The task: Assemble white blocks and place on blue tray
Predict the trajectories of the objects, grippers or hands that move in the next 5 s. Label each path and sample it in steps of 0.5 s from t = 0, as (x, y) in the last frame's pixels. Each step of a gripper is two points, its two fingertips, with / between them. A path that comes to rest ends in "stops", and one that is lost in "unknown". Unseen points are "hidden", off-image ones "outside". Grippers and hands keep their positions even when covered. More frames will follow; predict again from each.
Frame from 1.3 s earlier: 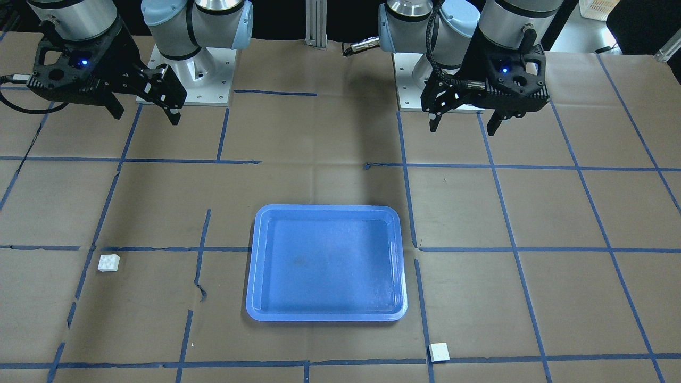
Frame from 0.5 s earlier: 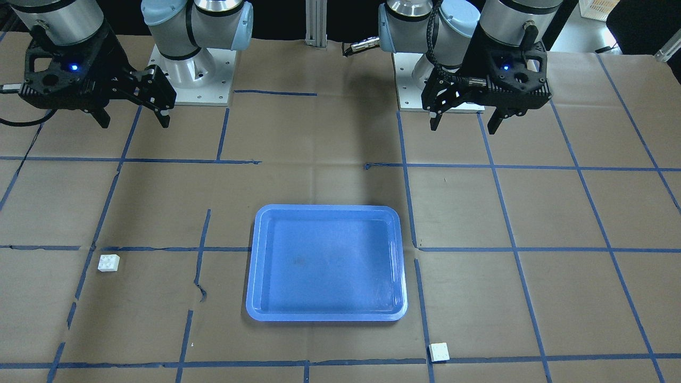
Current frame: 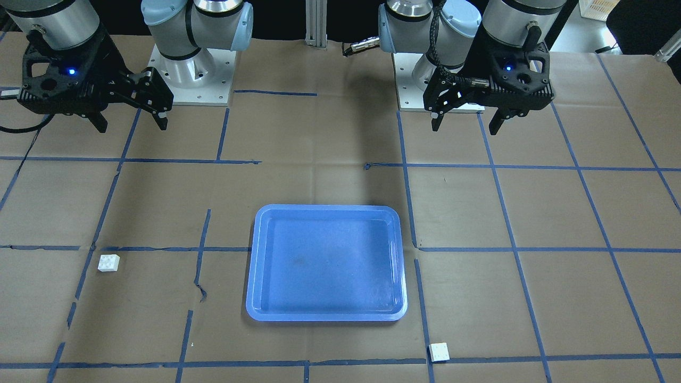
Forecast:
white block: (438, 351) (438, 351) (438, 351) (438, 351) (438, 351) (438, 351) (440, 348) (446, 336) (450, 327) hidden hidden
robot's left gripper: (488, 134)/(435, 130) (484, 160)/(434, 157) (477, 233)/(430, 232) (465, 299)/(421, 298) (460, 335)/(418, 335) (457, 348)/(416, 348) (449, 354)/(426, 354) (460, 353)/(443, 353) (447, 311)/(430, 308) (402, 285)/(389, 275) (357, 269)/(352, 256)
robot's right gripper: (163, 127)/(107, 130) (136, 134)/(79, 150) (90, 149)/(45, 186) (29, 179)/outside (40, 206)/(15, 250) (65, 234)/(49, 276) (92, 248)/(81, 288) (102, 249)/(93, 288) (109, 244)/(101, 282) (112, 250)/(106, 276) (109, 257)/(106, 272)

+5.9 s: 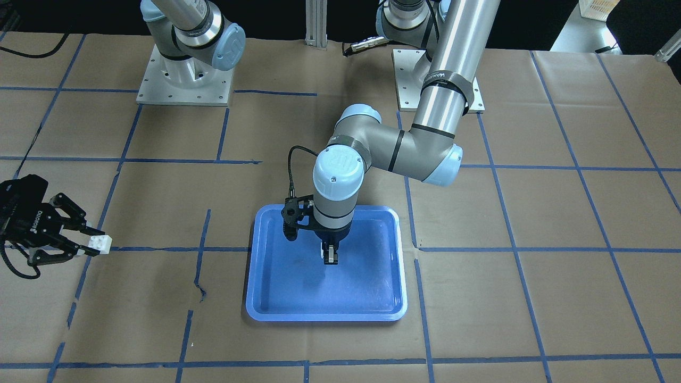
white block: (100, 245) (118, 244) (135, 243) (153, 243) (208, 248) (264, 254) (293, 255) (306, 255) (313, 252) stops
robot's left gripper: (328, 259)/(328, 245) (328, 259)/(328, 245) (334, 267)/(333, 232) (368, 243)/(361, 204) (401, 196)/(390, 156) (430, 166)/(412, 127) (451, 150)/(418, 115) (463, 134)/(416, 115) (469, 127)/(418, 119) (475, 121)/(423, 118) (476, 115)/(425, 114)
robot's right gripper: (102, 237)/(97, 253) (115, 229)/(110, 245) (127, 231)/(123, 247) (156, 235)/(152, 251) (206, 243)/(203, 259) (267, 247)/(264, 262) (298, 249)/(296, 263) (310, 248)/(309, 262) (316, 246)/(315, 259) stops

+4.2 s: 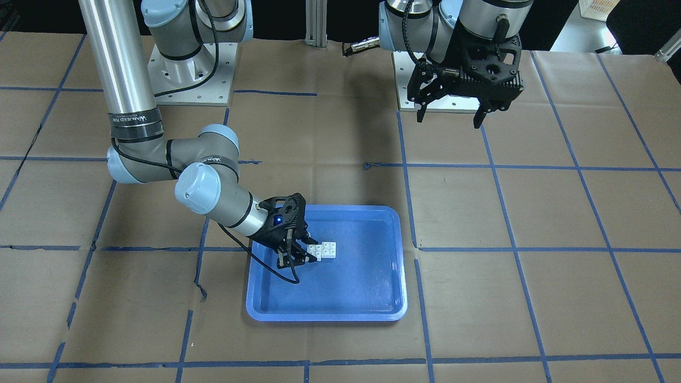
robot's right gripper: (316, 246)/(315, 259) (316, 245)/(314, 259) (315, 243)/(314, 257) (316, 243)/(315, 256) (317, 242)/(315, 256) (317, 242)/(315, 256) (317, 241)/(315, 257) (317, 240)/(315, 258) (314, 233)/(308, 269) (286, 223)/(270, 261) (231, 201)/(198, 235)

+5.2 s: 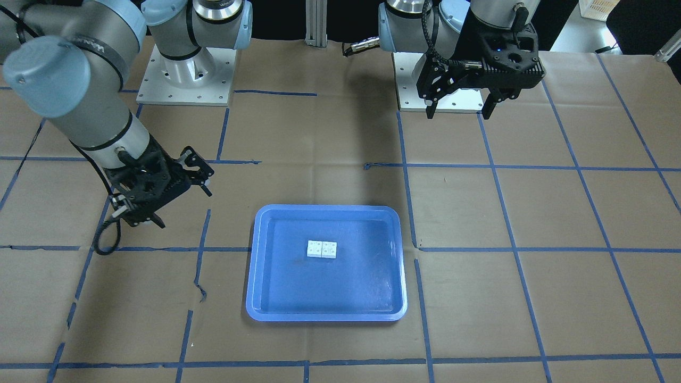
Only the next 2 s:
robot's right gripper: (206, 194)/(163, 221) (178, 166)/(123, 169) (184, 146)/(129, 142) stops

